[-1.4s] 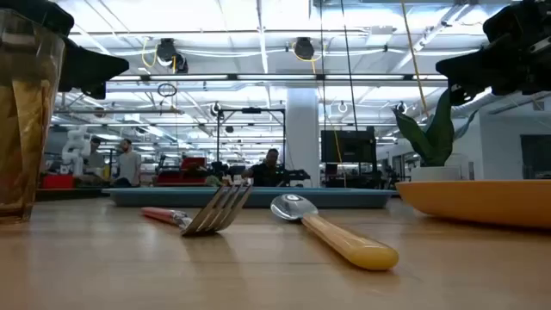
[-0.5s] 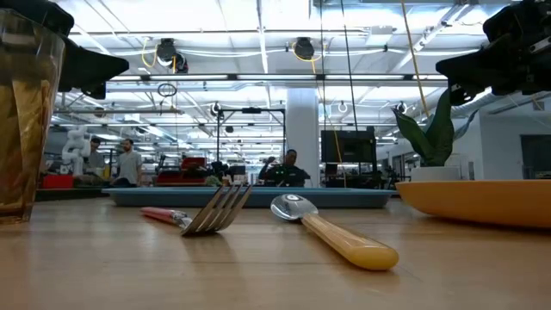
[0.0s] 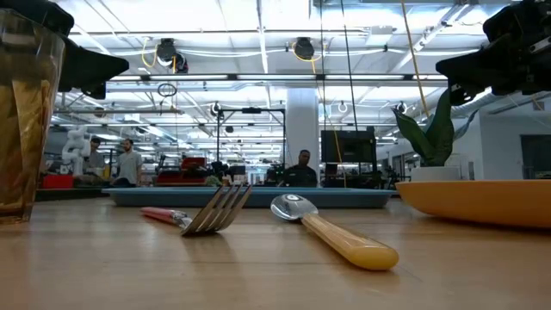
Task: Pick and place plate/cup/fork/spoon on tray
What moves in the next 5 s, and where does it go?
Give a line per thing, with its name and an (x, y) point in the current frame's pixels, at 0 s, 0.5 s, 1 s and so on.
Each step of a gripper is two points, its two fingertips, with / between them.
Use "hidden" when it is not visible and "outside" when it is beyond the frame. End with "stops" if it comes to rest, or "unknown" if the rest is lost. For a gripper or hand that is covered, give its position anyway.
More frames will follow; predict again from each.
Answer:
robot's left gripper: (129, 67)/(127, 66) (129, 67)/(127, 66) (129, 67)/(127, 66) (129, 67)/(128, 66) outside outside outside outside outside outside outside
robot's right gripper: (440, 79)/(440, 79) (440, 79)/(440, 79) (440, 79)/(440, 79) (440, 79)/(440, 79) (440, 79)/(440, 79) (440, 79)/(440, 79) (439, 69)/(439, 69) (438, 70)/(438, 70) (432, 69)/(432, 69) (420, 67)/(420, 67) (408, 51)/(408, 51)

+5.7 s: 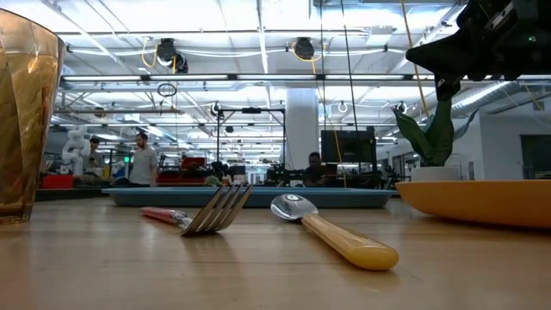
amber textured cup: (14, 116) (14, 116) (14, 116) (33, 109) (99, 66) (169, 36) (192, 60) (189, 84) (195, 118) (196, 133) (196, 143)
robot's left gripper: outside outside outside outside (73, 5)/(71, 4) outside (176, 37)/(175, 37) (180, 64)/(179, 64) (190, 100)/(190, 100) (194, 117)/(194, 117) (195, 125)/(195, 125)

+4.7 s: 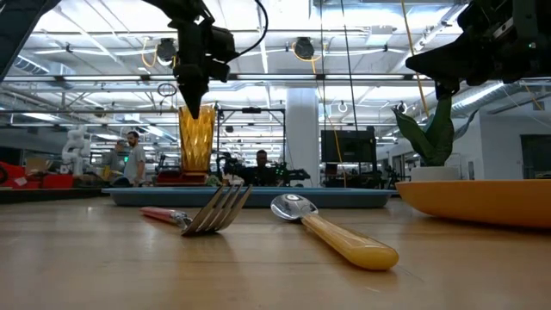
amber textured cup: (196, 139) (196, 146) (195, 153) (195, 159) stops
robot's left gripper: (196, 118)/(195, 118) (194, 130)/(193, 130) (196, 141)/(196, 141) (194, 143)/(193, 143) (192, 115)/(191, 116) (195, 54)/(194, 52) (197, 4)/outside outside outside outside outside
robot's right gripper: (406, 61)/(406, 61) (406, 60)/(406, 60) (406, 60)/(406, 60) (406, 60)/(406, 60) (406, 58)/(406, 58) (409, 57)/(409, 57) (415, 32)/(415, 32) outside outside outside outside

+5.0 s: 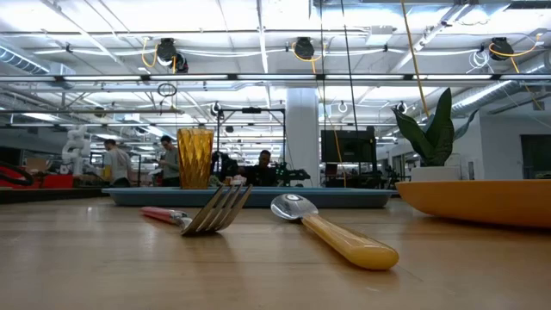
orange plate: (521, 201) (521, 201) (525, 201) (532, 150) (518, 101) (461, 70) (385, 66) (313, 70) (271, 98) (252, 135) (243, 171)
robot's left gripper: outside outside outside outside outside outside outside outside outside (176, 3)/(184, 4) outside
robot's right gripper: outside outside outside outside outside (544, 10)/(543, 10) (414, 44)/(414, 44) (330, 56)/(330, 56) (298, 95)/(298, 95) (272, 134)/(272, 134) (268, 177)/(268, 177)

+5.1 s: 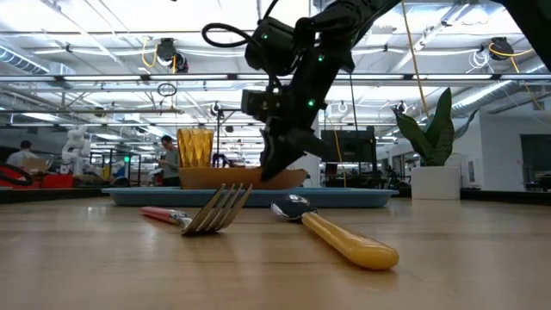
orange plate: (243, 178) (237, 177) (233, 180) (231, 182) (230, 186) stops
robot's left gripper: outside outside outside outside outside outside outside (194, 10)/outside (194, 136)/(159, 141) (208, 210)/(176, 221) (197, 220)/(178, 226)
robot's right gripper: (267, 180)/(267, 180) (262, 179)/(262, 179) (260, 180)/(259, 179) (258, 179)/(256, 177) (262, 134)/(260, 132) (326, 60)/(321, 62) (374, 58)/(369, 62) (353, 36)/(349, 43) (351, 33)/(348, 41) (352, 61)/(349, 67) (357, 59)/(353, 65)

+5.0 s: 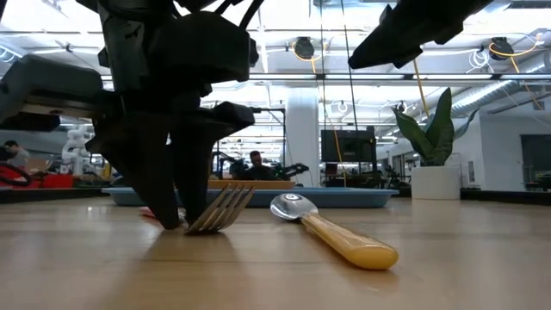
red-handled fork: (198, 214) (200, 204) (202, 178) (231, 79) (267, 17) (321, 8) hidden hidden hidden hidden (351, 3)
robot's left gripper: (197, 220)/(178, 226) (201, 203)/(200, 204) (209, 185)/(208, 185) (246, 71)/(246, 71) outside outside outside outside outside outside outside
robot's right gripper: (357, 59)/(353, 65) (355, 60)/(351, 64) (356, 65)/(351, 68) (366, 69)/(363, 71) (344, 47)/(342, 56) (341, 24)/(338, 39) (340, 7)/(337, 19) (341, 0)/(340, 4) outside outside outside

